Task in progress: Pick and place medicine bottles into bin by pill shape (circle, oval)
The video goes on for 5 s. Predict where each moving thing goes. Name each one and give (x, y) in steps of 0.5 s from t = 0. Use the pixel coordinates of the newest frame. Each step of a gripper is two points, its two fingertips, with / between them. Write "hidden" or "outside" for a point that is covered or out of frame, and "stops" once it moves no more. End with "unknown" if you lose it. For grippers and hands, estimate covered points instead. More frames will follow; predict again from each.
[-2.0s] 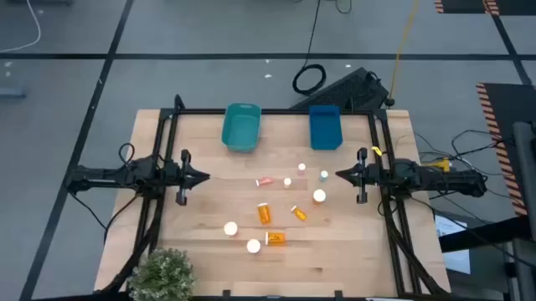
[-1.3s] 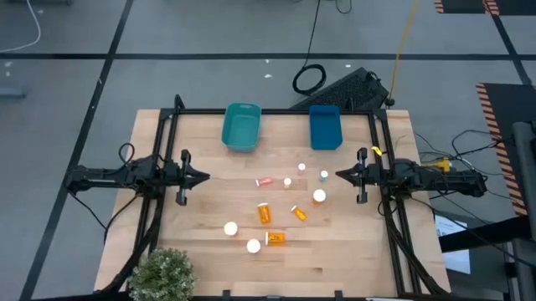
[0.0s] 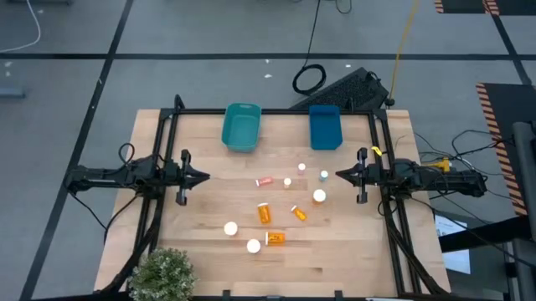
robot's left gripper: (210, 177)/(210, 178) (210, 177)/(210, 178) (210, 177)/(210, 178) (210, 177)/(210, 178) (210, 177)/(210, 179) (210, 177)/(210, 179) (210, 175)/(210, 177) (210, 175)/(210, 176) (196, 158)/(196, 160) (197, 146)/(197, 148) (231, 172)/(230, 175)
robot's right gripper: (335, 175)/(335, 175) (335, 175)/(335, 175) (335, 175)/(335, 175) (335, 175)/(335, 175) (336, 174)/(336, 174) (345, 161)/(345, 161) (345, 152)/(345, 152) (340, 152)/(340, 152) (340, 152)/(340, 152) (338, 152)/(338, 152) (329, 161)/(329, 161)

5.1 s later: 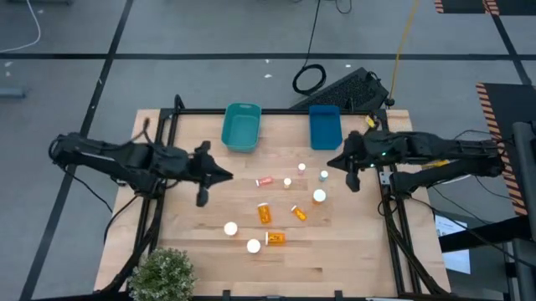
robot's right gripper: (328, 165)/(328, 165) (320, 177)/(322, 170) stops

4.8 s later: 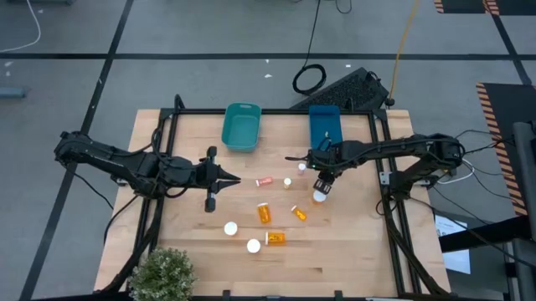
robot's right gripper: (325, 177)/(327, 172) (319, 168)/(321, 163) (320, 136)/(323, 131) (329, 113)/(333, 108) (330, 116)/(333, 112) (330, 113)/(333, 109) (330, 116)/(333, 112) (330, 116)/(334, 111) (329, 115)/(335, 107) (330, 114)/(338, 105) (329, 110)/(337, 101)

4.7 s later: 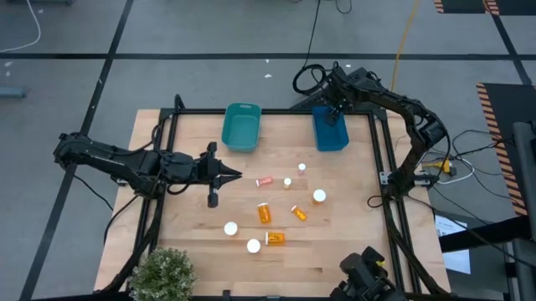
robot's right gripper: (330, 114)/(338, 105) (325, 117)/(333, 106) (315, 147)/(320, 135) (303, 166)/(305, 154) (301, 170)/(302, 157) (299, 173)/(300, 160) (301, 173)/(301, 163) (301, 171)/(301, 165) (301, 171)/(302, 166) (301, 162)/(302, 156) (308, 145)/(309, 139)

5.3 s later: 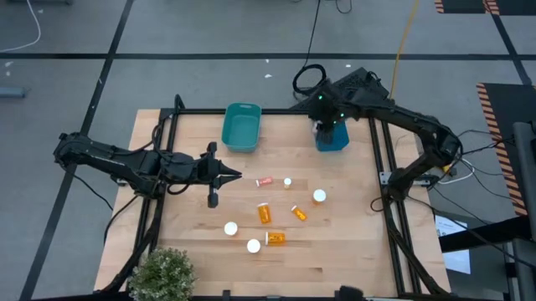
small pale pink bottle: (317, 127) (327, 108) (322, 112) hidden hidden hidden hidden hidden (321, 117) stops
robot's right gripper: (317, 127)/(319, 122) (326, 110)/(328, 104) (321, 112)/(324, 107) (320, 117)/(322, 113) (319, 118)/(321, 114) (319, 119)/(322, 114) (321, 120)/(325, 112) (322, 117)/(327, 108) (319, 130)/(323, 118) (316, 153)/(319, 141) (312, 175)/(315, 163)

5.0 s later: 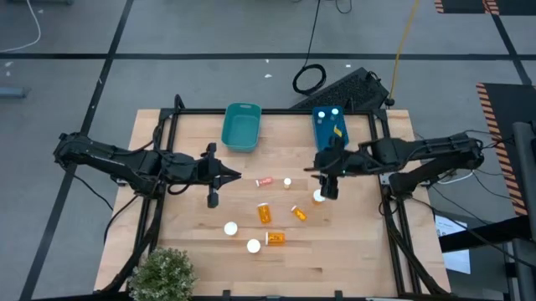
robot's left gripper: (242, 174)/(242, 177) (251, 177)/(251, 180) (255, 177)/(256, 185) (258, 177)/(259, 183) (256, 179)/(258, 186) (256, 174)/(260, 186) (259, 178)/(262, 190) (259, 180)/(261, 188) (258, 179)/(260, 185) (256, 176)/(257, 182) (258, 185)/(259, 191)
robot's right gripper: (312, 175)/(315, 163) (306, 189)/(307, 177) (303, 192)/(302, 180) (300, 187)/(300, 174) (302, 186)/(301, 174) (302, 186)/(302, 174) (301, 186)/(301, 174) (301, 186)/(300, 174) (300, 186)/(300, 174) (280, 187)/(281, 174) (267, 192)/(268, 178)

